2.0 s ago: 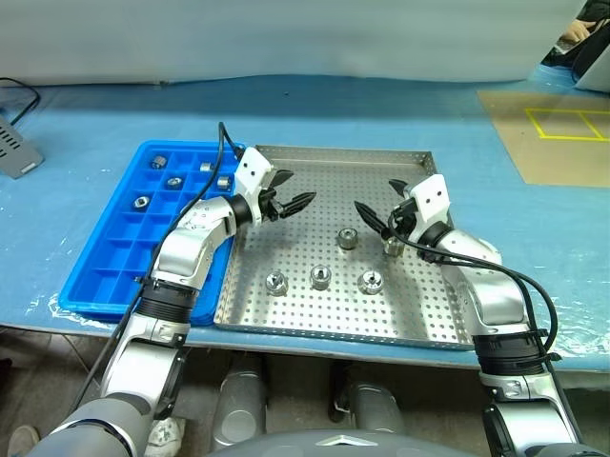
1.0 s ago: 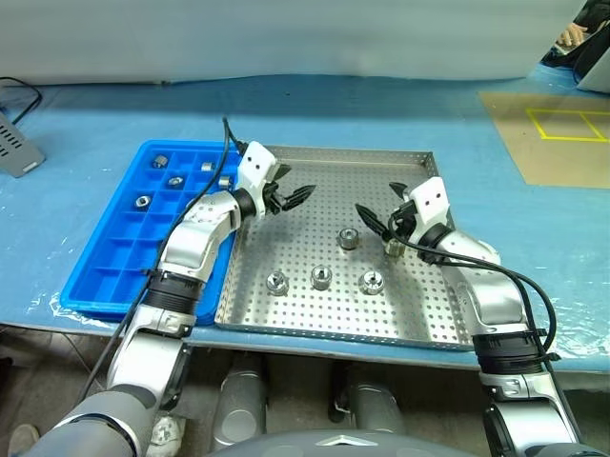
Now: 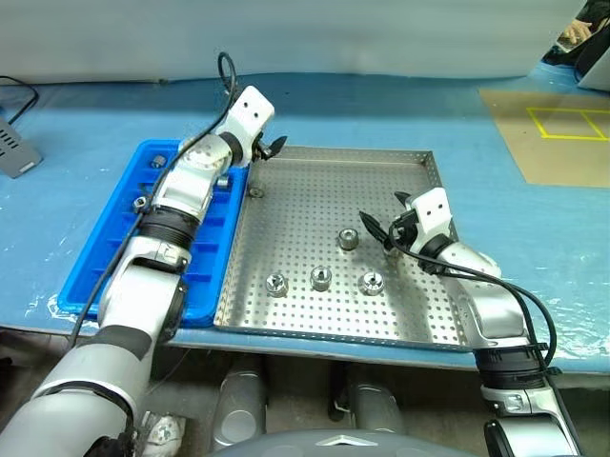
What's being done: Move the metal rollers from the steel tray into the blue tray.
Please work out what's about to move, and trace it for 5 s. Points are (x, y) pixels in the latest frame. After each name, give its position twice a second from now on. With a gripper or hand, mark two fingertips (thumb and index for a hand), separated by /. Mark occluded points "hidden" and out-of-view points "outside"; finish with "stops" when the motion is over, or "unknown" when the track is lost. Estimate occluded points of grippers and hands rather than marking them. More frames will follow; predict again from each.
metal roller: (255, 190) (255, 190) (255, 190) (255, 190) (258, 190) (259, 191) (258, 191) (258, 191) (259, 183) (260, 162) hidden
left gripper: (268, 139)/(287, 136) (259, 150)/(276, 156) (254, 164)/(266, 173) (250, 173)/(259, 182) (253, 177)/(259, 188) (254, 179)/(261, 191) (256, 180)/(258, 194) (261, 184)/(255, 199) (267, 177)/(275, 185) (274, 152)/(284, 159) (321, 154)/(328, 180)
right gripper: (395, 192)/(359, 211) (391, 194)/(356, 213) (395, 198)/(358, 216) (394, 200)/(358, 219) (394, 203)/(359, 222) (395, 205)/(359, 224) (395, 205)/(359, 224) (395, 205)/(359, 224) (395, 205)/(358, 223) (388, 199)/(353, 219) (409, 197)/(371, 214)

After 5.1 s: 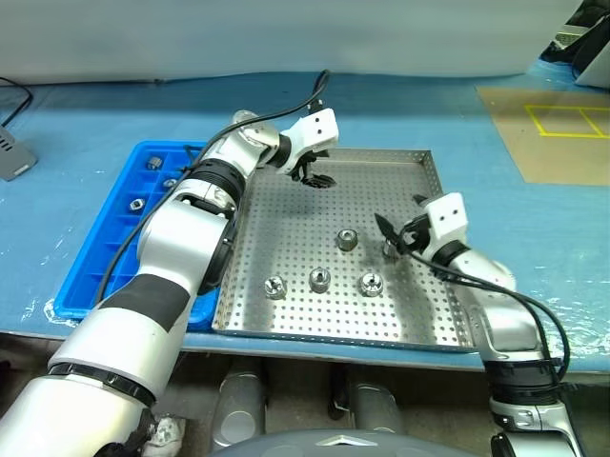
metal roller: hidden hidden (256, 161) (256, 161) (256, 161) (255, 162) (263, 161) (275, 160) (282, 160) (300, 158) (306, 157)
metal roller: (274, 288) (274, 287) (273, 287) (273, 287) (273, 284) (260, 218) (210, 175) (143, 224) (135, 244) (155, 234) (162, 231)
metal roller: (320, 279) (319, 279) (317, 278) (316, 278) (316, 278) (315, 278) (321, 278) (329, 278) (334, 279) (347, 278) (352, 278)
metal roller: (347, 239) (346, 239) (345, 238) (345, 238) (344, 238) (345, 238) (351, 239) (360, 240) (365, 242) (381, 243) (387, 244)
left gripper: (330, 154)/(336, 184) (312, 205)/(305, 235) (294, 250)/(279, 284) (285, 267)/(270, 303) (281, 272)/(273, 304) (264, 211)/(267, 230) (211, 170)/(225, 181) (139, 217)/(158, 225) (133, 229)/(155, 232) (162, 197)/(191, 196) (203, 167)/(236, 166)
right gripper: (413, 196)/(375, 213) (434, 172)/(393, 191) (436, 168)/(397, 191) (437, 172)/(398, 194) (437, 175)/(398, 196) (409, 175)/(373, 196) (365, 178)/(334, 201) (341, 186)/(314, 210) (347, 178)/(321, 200) (362, 148)/(333, 168) (380, 136)/(348, 155)

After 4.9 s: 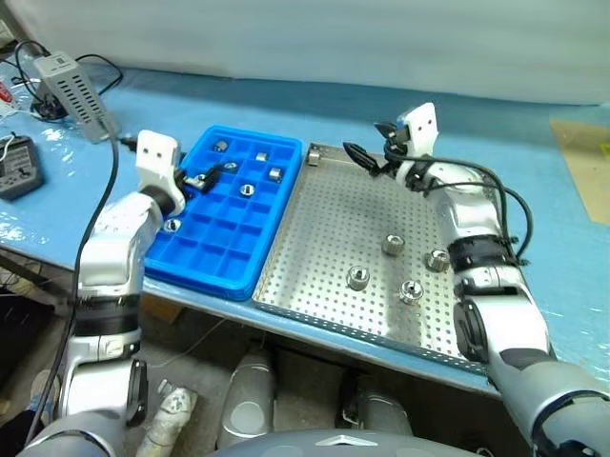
metal roller: (314, 157) (274, 156) (278, 158) (280, 157) (280, 157) (280, 157) (282, 156) (314, 208) (311, 238) stops
metal roller: (172, 226) (122, 252) (130, 249) hidden hidden hidden hidden hidden hidden (132, 248) (133, 248)
metal roller: (357, 278) (332, 280) stops
metal roller: (393, 245) (362, 241) (364, 241) (366, 241) (366, 241) (366, 241) (366, 241) (368, 243) (367, 242) stops
left gripper: (186, 171)/(220, 168) (273, 150)/(301, 160) (276, 147)/(300, 152) (267, 146)/(292, 156) (272, 150)/(290, 165) (276, 150)/(292, 162) (277, 150)/(290, 162) (277, 160)/(292, 174) (285, 145)/(309, 162) (283, 125)/(310, 146) (291, 185)/(305, 216)
right gripper: (375, 124)/(343, 143) (401, 187)/(368, 206) (405, 198)/(371, 216) (404, 198)/(370, 216) (401, 200)/(367, 218) (401, 206)/(367, 224) (400, 209)/(367, 228) (400, 211)/(366, 230) (400, 209)/(365, 228) (396, 203)/(362, 221) (397, 189)/(363, 208)
human hand on the right: outside outside outside outside (581, 86)/(555, 94) (385, 117)/(364, 114) (286, 171)/(277, 150) (318, 220)/(303, 205) (342, 245)/(310, 219) outside outside

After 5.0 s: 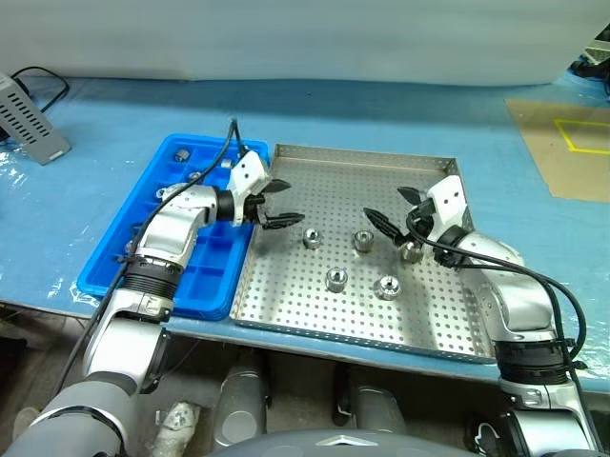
metal roller: (312, 238) (309, 238) (311, 222) (314, 207) (295, 165) (245, 187) (195, 209) (171, 219) (166, 223) stops
left gripper: (291, 185)/(305, 216) (319, 191)/(321, 226) (318, 189)/(320, 217) (317, 186)/(319, 209) (294, 155)/(301, 174) (243, 178)/(254, 192) (192, 200)/(206, 210) (199, 211)/(216, 226) (280, 227)/(288, 253) (333, 244)/(333, 277) (335, 272)/(331, 303)
right gripper: (397, 189)/(363, 208) (404, 187)/(370, 206) (405, 189)/(370, 208) (405, 191)/(370, 210) (400, 189)/(366, 208) (390, 191)/(356, 209) (379, 192)/(347, 211) (382, 192)/(351, 211) (402, 192)/(368, 209) (415, 192)/(379, 209) (418, 194)/(381, 211)

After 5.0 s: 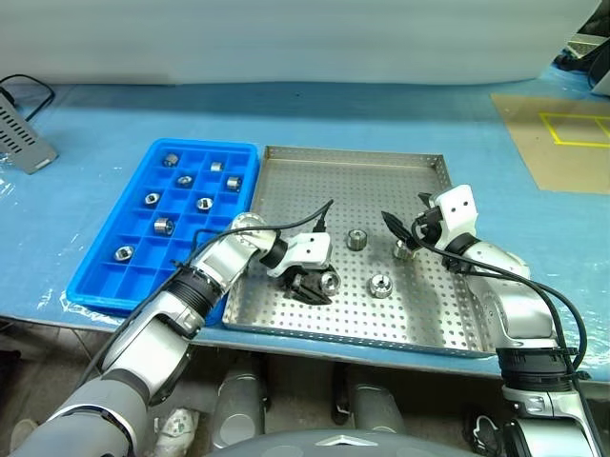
metal roller: (163, 226) (163, 226) hidden (185, 215) (197, 209) (195, 211) (195, 211) hidden hidden hidden (157, 229)
metal roller: (124, 253) (124, 253) (128, 250) hidden (159, 230) (157, 232) (154, 235) (138, 245) (131, 250) (123, 255) (118, 258)
metal roller: (329, 283) (332, 231) (258, 197) (162, 240) (125, 277) (152, 250) (167, 264) hidden hidden hidden (133, 288)
metal roller: (356, 240) (356, 240) (361, 241) (376, 244) (387, 246) (385, 247) (385, 246) (373, 244) (366, 242) (359, 240) (350, 228)
left gripper: (335, 272)/(331, 303) (330, 222)/(337, 243) (250, 194)/(270, 205) (152, 238)/(174, 244) (116, 274)/(138, 282) (139, 245)/(166, 248) (176, 229)/(210, 232) (293, 174)/(317, 198) (317, 194)/(336, 217) (340, 215)/(355, 236) (349, 216)/(361, 236)
right gripper: (418, 194)/(381, 211) (405, 189)/(372, 208) (365, 189)/(344, 224) (331, 193)/(315, 226) (322, 194)/(309, 226) (332, 196)/(316, 226) (350, 193)/(331, 221) (402, 190)/(373, 214) (423, 205)/(390, 226) (444, 220)/(407, 239) (451, 226)/(412, 244)

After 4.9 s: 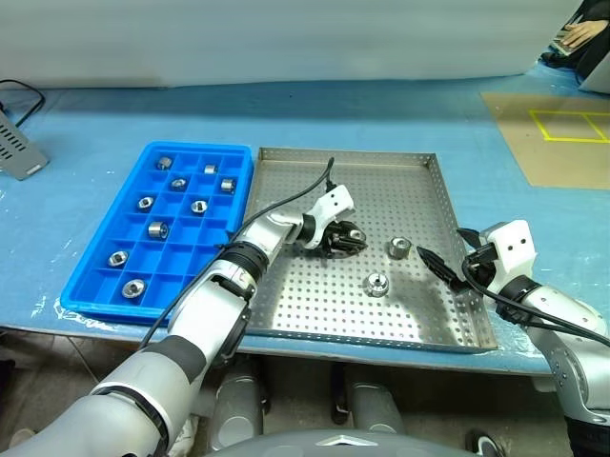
metal roller: (157, 229) (157, 229) (160, 228) hidden (176, 224) (182, 218) (187, 216) (199, 203) (198, 195) (197, 192) (191, 195)
metal roller: (118, 258) (118, 258) (121, 255) hidden hidden hidden (150, 237) (162, 225) (161, 219) (161, 217) (154, 222)
metal roller: (133, 288) (132, 288) hidden (47, 335) hidden hidden hidden hidden (404, 201) (403, 199) (393, 196)
metal roller: (355, 238) (322, 191) (256, 157) (199, 175) (187, 208) (167, 246) (164, 267) hidden hidden (178, 241) (173, 245)
left gripper: (355, 226)/(367, 247) (318, 183)/(332, 195) (248, 154)/(270, 156) (190, 171)/(212, 175) (178, 205)/(200, 208) (157, 243)/(180, 245) (147, 253)/(181, 252) (206, 220)/(239, 227) (287, 178)/(313, 198) (350, 188)/(366, 216) (396, 215)/(409, 248)
right gripper: (457, 228)/(417, 247) (429, 215)/(392, 237) (398, 207)/(368, 229) (376, 205)/(349, 228) (367, 210)/(342, 234) (356, 211)/(333, 235) (355, 212)/(333, 237) (383, 206)/(356, 228) (419, 194)/(386, 212) (460, 196)/(421, 214) (483, 209)/(439, 226)
human hand on the left: outside (92, 320)/(90, 306) (146, 288)/(134, 275) (45, 340)/(31, 329) outside outside outside outside outside outside outside

